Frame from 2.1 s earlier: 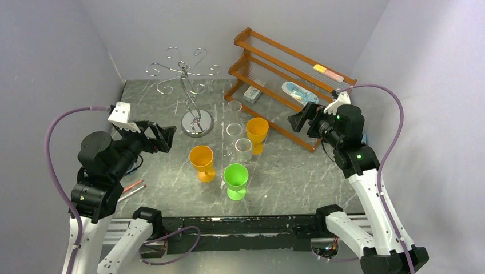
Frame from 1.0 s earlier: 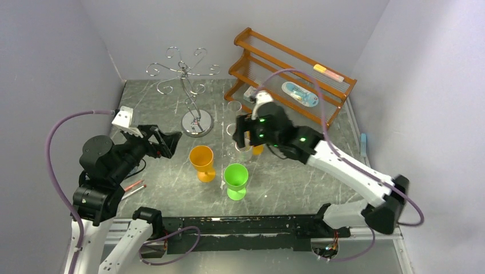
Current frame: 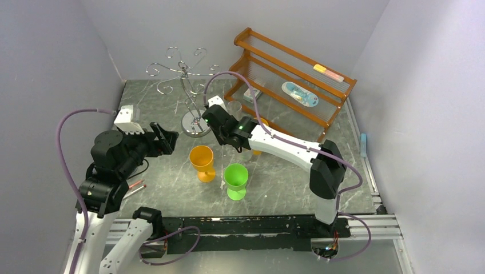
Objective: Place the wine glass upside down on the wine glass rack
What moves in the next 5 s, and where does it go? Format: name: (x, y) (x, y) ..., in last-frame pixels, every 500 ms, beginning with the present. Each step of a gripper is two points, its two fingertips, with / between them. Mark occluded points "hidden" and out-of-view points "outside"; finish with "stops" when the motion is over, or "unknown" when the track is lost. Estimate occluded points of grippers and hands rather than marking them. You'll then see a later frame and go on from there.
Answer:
clear wine glass: (234, 141) (228, 135) (206, 124) (177, 119) (169, 112) (168, 113) (164, 116) (159, 105) (157, 103) (182, 116) (182, 113)
robot's left gripper: (156, 134)/(177, 133) (161, 137)/(179, 131) (167, 137)/(174, 123) (172, 131)/(170, 116) (164, 113)/(161, 105) (164, 104)/(163, 103) (159, 101)/(160, 101) (170, 101)/(172, 101) (159, 101)/(161, 101) (184, 105)/(185, 105) (180, 98)/(181, 99)
robot's right gripper: (223, 134)/(223, 134) (223, 128)/(224, 127) (218, 123)/(219, 123) (186, 126)/(186, 125) (181, 121)/(181, 121) (181, 124)/(182, 123) (202, 137)/(214, 120) (210, 138)/(224, 125) (211, 139)/(225, 126) (207, 140)/(221, 128) (192, 123)/(209, 119)

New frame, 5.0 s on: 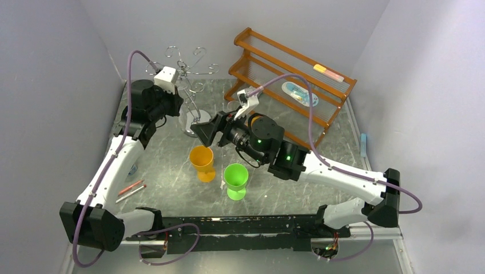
clear wine glass: (183, 114) (177, 105) (171, 101) (165, 99) (162, 102) (161, 102) (163, 104) (171, 112) (172, 117) stops
robot's left gripper: (180, 99)/(182, 99) (175, 95)/(177, 96) (171, 99)/(173, 99) (166, 99)/(168, 99) (168, 102)/(169, 103) (156, 100)/(157, 100) (167, 104)/(168, 104) (177, 109)/(178, 110) (178, 113)/(179, 114) (179, 118)/(180, 119) (166, 116)/(181, 126)
robot's right gripper: (192, 126)/(209, 120) (192, 106)/(208, 108) (190, 102)/(205, 104) (188, 97)/(201, 99) (188, 97)/(194, 98) (191, 96)/(196, 98) (190, 98)/(198, 100) (187, 93)/(196, 95) (170, 108)/(179, 111) (172, 108)/(173, 109) (174, 106)/(174, 106)

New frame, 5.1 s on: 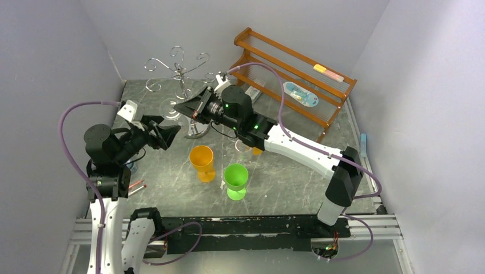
clear wine glass: (173, 120) (180, 117) (181, 119) (179, 115) (173, 105) (168, 99) (162, 93) (155, 95) (153, 96) (158, 97) (161, 96)
robot's left gripper: (163, 118)/(179, 126) (137, 111)/(159, 109) (171, 112)/(176, 109) (175, 108)/(176, 108) (167, 92)/(167, 92) (165, 89)/(165, 88) (157, 80)/(157, 80) (152, 80)/(152, 80) (149, 83)/(149, 82) (157, 89)/(158, 87) (151, 99)/(161, 89)
robot's right gripper: (176, 107)/(176, 107) (180, 104)/(180, 104) (179, 107)/(179, 107) (180, 103)/(187, 108) (209, 113)/(217, 116) (223, 122)/(230, 123) (227, 125)/(235, 126) (229, 126)/(237, 128) (229, 128)/(238, 130) (229, 130)/(240, 133) (233, 133)/(246, 135)

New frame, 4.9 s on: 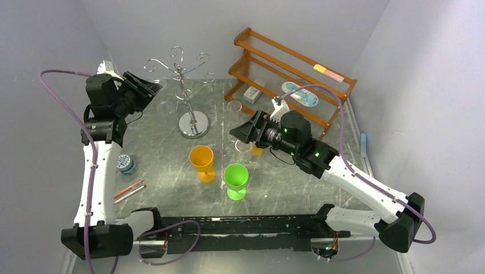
orange plastic goblet: (203, 163) (203, 163) (203, 163) (203, 163) (203, 163) (201, 163) (199, 160) (195, 145) (187, 136) (183, 133) (182, 136)
robot's left gripper: (153, 94)/(160, 86) (143, 113)/(163, 105) (144, 126)/(164, 123) (129, 133)/(149, 123) (128, 133)/(148, 123) (128, 135)/(149, 123) (136, 138)/(154, 126) (165, 150)/(174, 134) (177, 142)/(178, 129) (172, 132)/(172, 130) (171, 132)/(170, 130)
robot's right gripper: (231, 131)/(243, 134) (235, 135)/(251, 131) (202, 164)/(213, 154) (190, 172)/(194, 168) (184, 172)/(192, 163) (182, 171)/(192, 160) (189, 164)/(189, 164) (192, 146)/(192, 146) (187, 137)/(187, 137) (185, 142)/(185, 142) (182, 151)/(189, 144)

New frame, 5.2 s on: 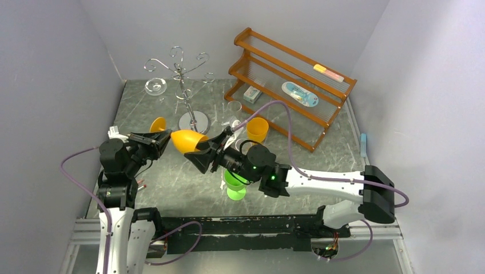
orange plastic goblet: (181, 138) (177, 138) (178, 140) (180, 143) (181, 139) (198, 122) (202, 120) (202, 122) (200, 113) (197, 100) (193, 99)
robot's left gripper: (169, 132)/(169, 131) (166, 126)/(168, 125) (176, 130)/(177, 131) (179, 133)/(181, 135) (178, 133)/(181, 136) (172, 124)/(185, 134) (176, 115)/(181, 113) (185, 115)/(188, 111) (197, 110)/(197, 110) (195, 91)/(195, 90) (192, 87)/(192, 87)
robot's right gripper: (185, 153)/(194, 144) (191, 142)/(204, 134) (176, 136)/(187, 133) (180, 127)/(186, 129) (181, 128)/(181, 128) (197, 112)/(197, 112) (202, 111)/(202, 111) (201, 113)/(201, 113) (203, 109)/(204, 110) (221, 97)/(229, 105) (231, 99)/(240, 106)

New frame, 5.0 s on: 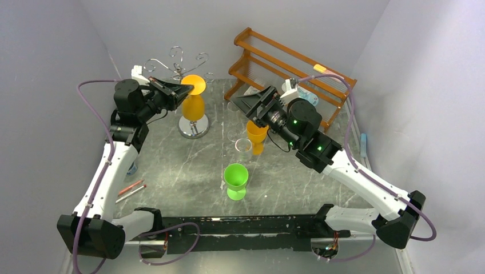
orange plastic goblet: (193, 99) (188, 102) (187, 102) (186, 102) (182, 101) (181, 103) (184, 108) (186, 109) stops
robot's left gripper: (192, 87)/(192, 87) (187, 88)/(187, 88) (187, 87)/(187, 87) (185, 85)/(185, 85) (180, 84)/(180, 84) (178, 92)/(178, 92) (181, 94)/(181, 94) (186, 99)/(188, 93) (180, 117)/(190, 105) (147, 131)/(169, 127) (147, 136)/(170, 135)
robot's right gripper: (231, 98)/(240, 106) (231, 103)/(240, 110) (233, 106)/(242, 114) (236, 108)/(245, 116) (239, 108)/(247, 115) (238, 110)/(247, 117) (238, 114)/(248, 121) (240, 114)/(250, 121) (247, 118)/(260, 124) (267, 124)/(287, 125) (241, 153)/(256, 147)

